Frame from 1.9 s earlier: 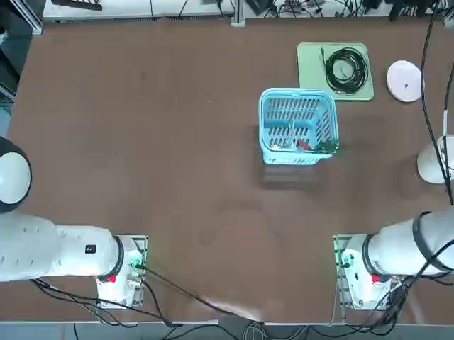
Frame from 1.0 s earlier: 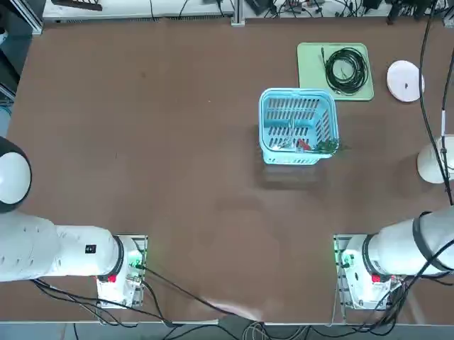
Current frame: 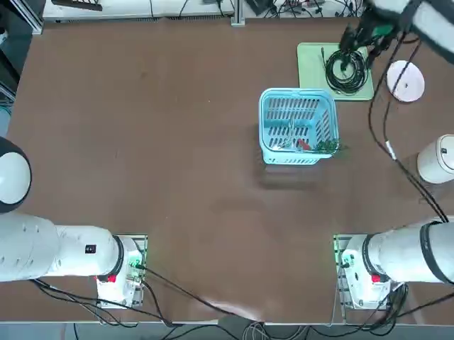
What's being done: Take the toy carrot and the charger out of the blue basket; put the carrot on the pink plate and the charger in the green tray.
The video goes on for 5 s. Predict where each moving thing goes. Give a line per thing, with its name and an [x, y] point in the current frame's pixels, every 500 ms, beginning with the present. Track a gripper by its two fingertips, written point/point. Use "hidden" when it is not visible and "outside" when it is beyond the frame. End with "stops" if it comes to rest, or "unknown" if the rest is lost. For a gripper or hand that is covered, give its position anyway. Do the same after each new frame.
toy carrot with green leaves: [317, 146] [317, 146] [317, 146] [317, 146] [317, 146] [317, 146] [317, 146] [317, 146] [317, 144] [332, 121] [353, 91]
right gripper: [343, 69]/[368, 67] [314, 101]/[336, 100] [304, 118]/[325, 118] [301, 129]/[320, 129] [298, 140]/[315, 140] [297, 147]/[312, 146] [298, 149]/[313, 148] [301, 149]/[310, 147] [301, 148]/[308, 146] [314, 127]/[321, 125] [331, 100]/[338, 97]

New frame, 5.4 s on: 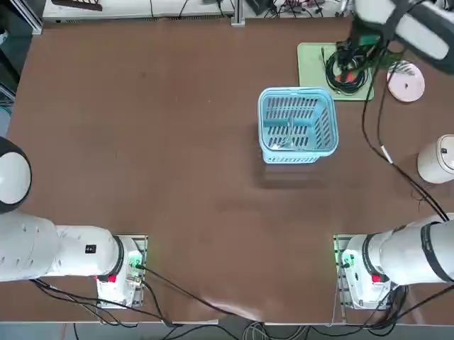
toy carrot with green leaves: [369, 69] [417, 50] [426, 49] [427, 51] [423, 49] [422, 52] [415, 68] [408, 83] stops
right gripper: [343, 79]/[350, 76] [392, 64]/[400, 59] [410, 61]/[417, 55] [412, 62]/[419, 56] [406, 59]/[413, 52] [405, 63]/[412, 55] [404, 66]/[415, 58] [402, 67]/[419, 59] [404, 57]/[423, 49] [397, 40]/[416, 34] [366, 58]/[384, 55]

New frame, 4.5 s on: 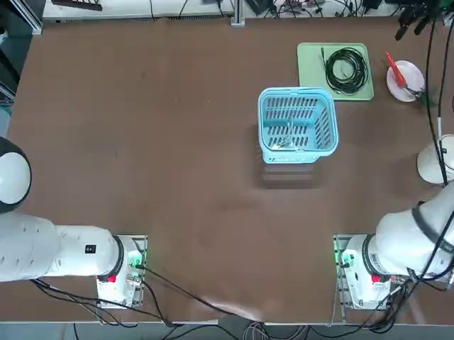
right gripper: [397, 40]/[416, 34] [366, 58]/[384, 55] [335, 77]/[352, 75] [312, 93]/[327, 92] [297, 106]/[309, 104] [291, 114]/[302, 110] [289, 119]/[298, 114] [284, 127]/[293, 122] [285, 129]/[294, 123] [287, 132]/[294, 126] [290, 132]/[293, 130]

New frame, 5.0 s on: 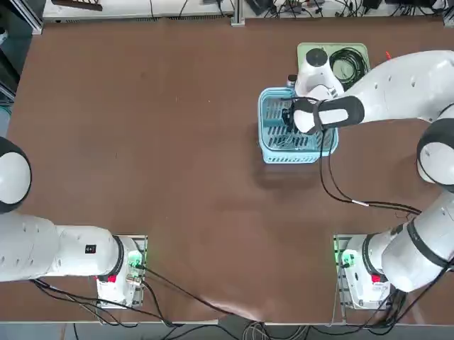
pale blue charger with white cable: [287, 138] [288, 136] [292, 127] [289, 116] [305, 95] [320, 75] [335, 54] [327, 57] [322, 67] [324, 71] [328, 73]
right gripper: [290, 132]/[293, 130] [290, 125]/[293, 123] [295, 113]/[299, 112] [296, 100]/[300, 99] [310, 79]/[314, 78] [324, 58]/[328, 57] [338, 38]/[342, 36] [326, 49]/[330, 47] [323, 56]/[327, 54] [324, 57]/[329, 55] [325, 53]/[334, 49]

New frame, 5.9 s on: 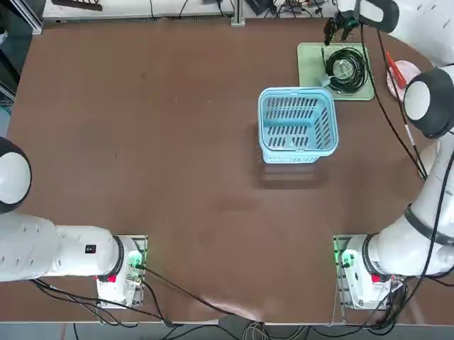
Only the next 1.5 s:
right gripper: [326, 45]/[343, 40] [349, 23]/[371, 18] [374, 12]/[400, 8] [384, 11]/[411, 8]

